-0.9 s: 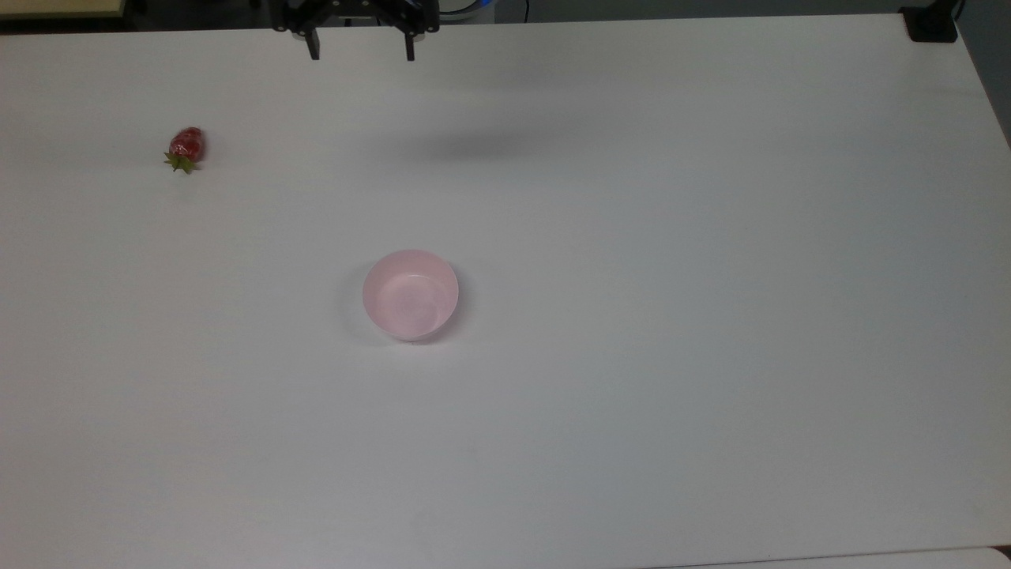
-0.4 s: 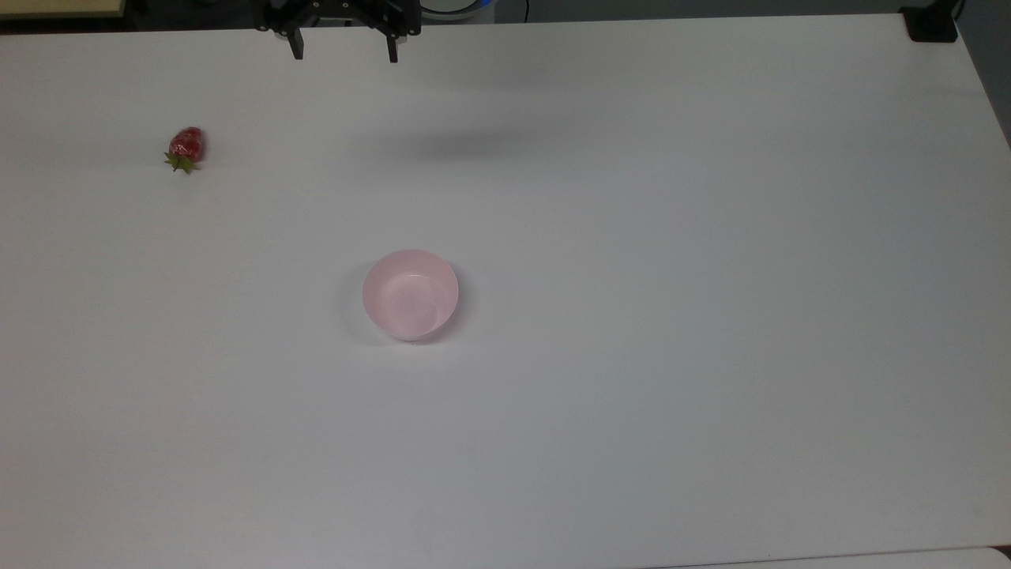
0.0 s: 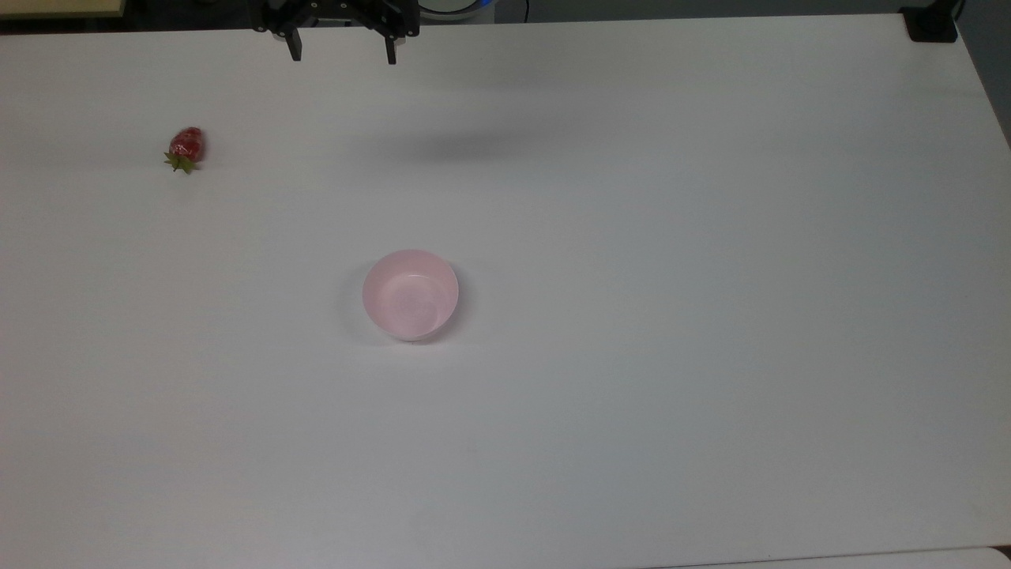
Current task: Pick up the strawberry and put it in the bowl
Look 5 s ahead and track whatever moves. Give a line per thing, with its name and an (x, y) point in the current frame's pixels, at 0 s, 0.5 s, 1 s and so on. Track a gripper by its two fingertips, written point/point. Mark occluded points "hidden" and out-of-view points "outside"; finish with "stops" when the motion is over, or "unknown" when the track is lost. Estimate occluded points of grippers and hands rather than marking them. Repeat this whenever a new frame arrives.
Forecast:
gripper: (305, 55)/(390, 58) (295, 54)/(382, 58) (295, 55)/(382, 59) (276, 52)/(363, 59) (230, 18)/(319, 27) (229, 17)/(318, 26) (231, 24)/(320, 32) (224, 32)/(311, 41) (176, 46)/(258, 53) (136, 97)/(208, 109) (155, 134)/(221, 142)

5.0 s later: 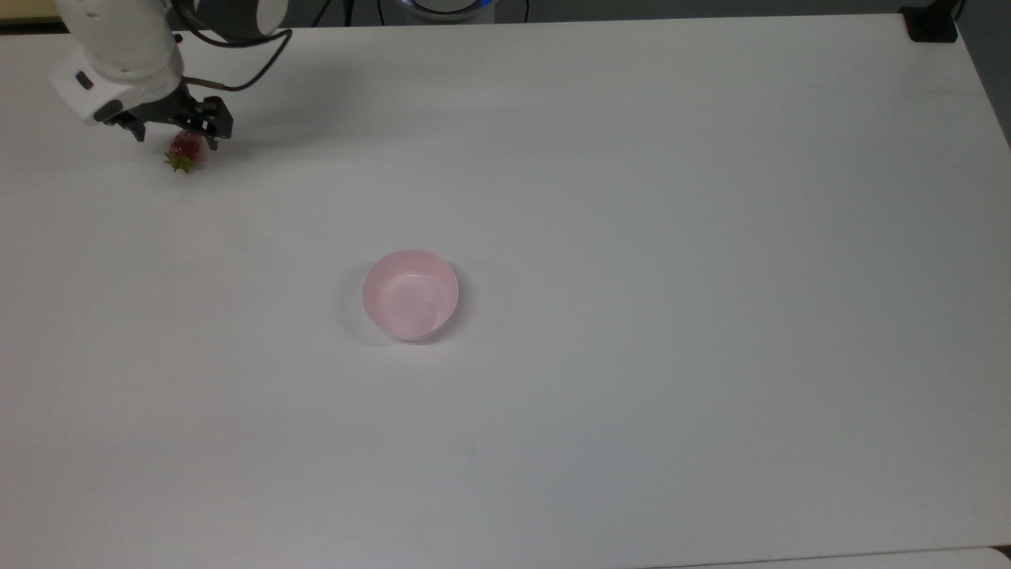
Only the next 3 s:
red strawberry: (185, 149) (185, 149) (189, 150) (178, 151) (214, 174) (374, 235) (416, 300)
gripper: (153, 133)/(219, 141) (172, 140)/(223, 145) (180, 144)/(213, 146) (149, 135)/(183, 139) (210, 179)/(244, 182) (360, 237)/(394, 241) (384, 274)/(441, 283)

